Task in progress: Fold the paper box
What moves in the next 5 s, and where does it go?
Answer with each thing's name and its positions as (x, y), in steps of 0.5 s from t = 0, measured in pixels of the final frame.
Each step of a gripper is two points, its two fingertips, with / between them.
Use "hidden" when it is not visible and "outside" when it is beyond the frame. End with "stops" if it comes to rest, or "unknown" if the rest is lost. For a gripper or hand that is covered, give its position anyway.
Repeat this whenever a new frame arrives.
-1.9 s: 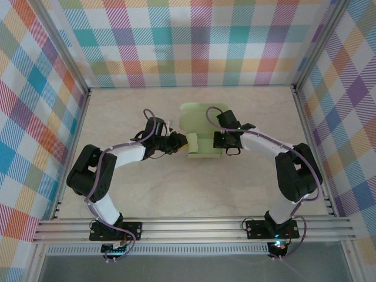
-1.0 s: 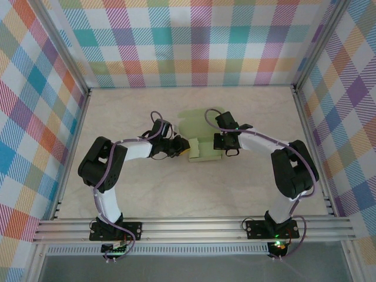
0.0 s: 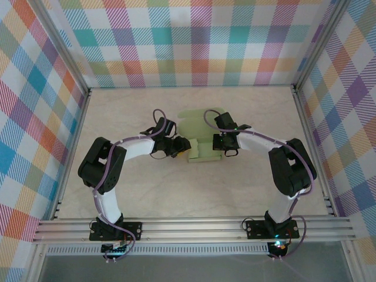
robot's left gripper: (184, 152)/(190, 149) (186, 153)/(191, 150) (186, 155)/(190, 153) (183, 156)/(187, 155) (183, 155)/(183, 155) (180, 155)/(183, 154) (178, 155)/(183, 154) (170, 148)/(184, 146) (155, 145)/(170, 141) (153, 147)/(168, 142) (153, 147)/(167, 142)

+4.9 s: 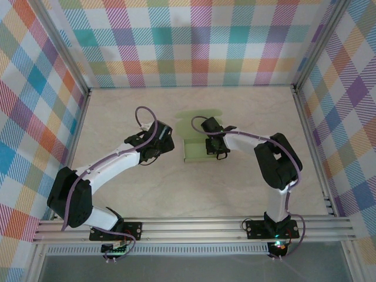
robot's left gripper: (152, 147)/(167, 142) (153, 148)/(167, 142) (153, 148)/(167, 143) (153, 148)/(167, 143) (154, 138)/(172, 134) (166, 112)/(182, 117) (167, 114)/(180, 119) (168, 114)/(181, 119) (168, 115)/(181, 119) (168, 115)/(181, 119) (169, 118)/(179, 124)
robot's right gripper: (215, 149)/(216, 149) (217, 147)/(217, 147) (216, 147)/(218, 146) (212, 142)/(219, 141) (216, 132)/(228, 130) (224, 116)/(232, 109) (220, 117)/(225, 111) (217, 122)/(220, 117) (218, 122)/(219, 119) stops

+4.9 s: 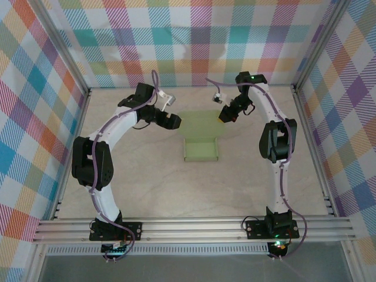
light green paper box: (201, 135) (200, 136) (199, 137) (199, 136) (199, 135) (199, 131) (201, 132) (201, 131) (205, 126) (207, 138) (206, 141)
robot's left gripper: (168, 118)/(180, 123) (174, 118)/(180, 123) (178, 123)/(179, 124) (179, 124)/(179, 124) (180, 122)/(180, 122) (180, 120)/(180, 120) (184, 121)/(184, 121) (185, 120)/(185, 120) (184, 122)/(184, 122) (187, 131)/(187, 131) (185, 133)/(185, 133)
robot's right gripper: (219, 121)/(219, 121) (217, 122)/(217, 122) (217, 122)/(217, 122) (216, 122)/(216, 122) (217, 123)/(217, 123) (217, 117)/(217, 117) (219, 119)/(219, 119) (219, 123)/(219, 123) (218, 129)/(231, 127) (219, 141)/(228, 137) (217, 144)/(221, 143)

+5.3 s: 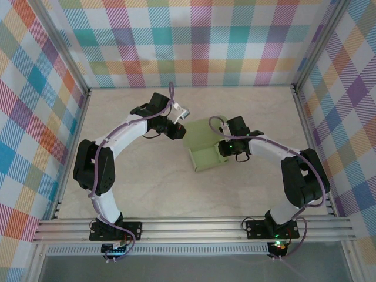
robot's right gripper: (221, 150)/(223, 149) (222, 150)/(227, 150) (224, 153)/(225, 152) (223, 152)/(223, 152) (222, 151)/(223, 151) (221, 150)/(221, 150) (213, 148)/(221, 146) (217, 143)/(226, 141) (227, 121)/(237, 114) (223, 131)/(228, 124) (222, 133)/(224, 128)

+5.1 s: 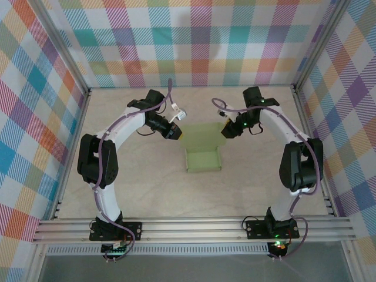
light green paper box: (203, 147) (203, 147) (203, 147) (203, 146) (204, 144) (204, 141) (204, 140) (207, 139) (207, 137) (207, 140) (206, 142)
robot's left gripper: (182, 136)/(182, 136) (182, 136)/(182, 136) (181, 135)/(183, 137) (181, 135)/(183, 136) (182, 135)/(182, 135) (185, 131)/(185, 131) (185, 126)/(185, 126) (192, 128)/(192, 128) (193, 127)/(193, 127) (192, 132)/(192, 132) (191, 133)/(191, 133)

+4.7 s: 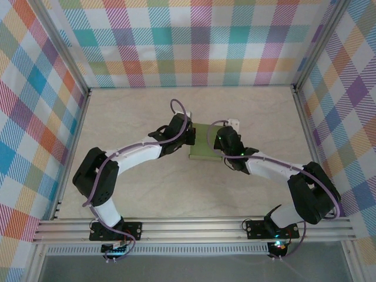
robot's left gripper: (191, 133)/(191, 133) (191, 135)/(191, 135) (191, 138)/(191, 138) (190, 137)/(190, 137) (190, 146)/(190, 146) (191, 147)/(191, 147) (190, 148)/(193, 149) (183, 153)/(197, 158) (180, 136)/(195, 139) (188, 148)/(196, 148) (189, 147)/(193, 146)
robot's right gripper: (223, 134)/(223, 134) (222, 136)/(222, 136) (222, 139)/(222, 139) (221, 139)/(221, 139) (220, 146)/(221, 146) (212, 143)/(229, 141) (221, 126)/(238, 129) (218, 140)/(233, 147) (218, 145)/(229, 148) (220, 146)/(225, 147) (217, 144)/(229, 149)

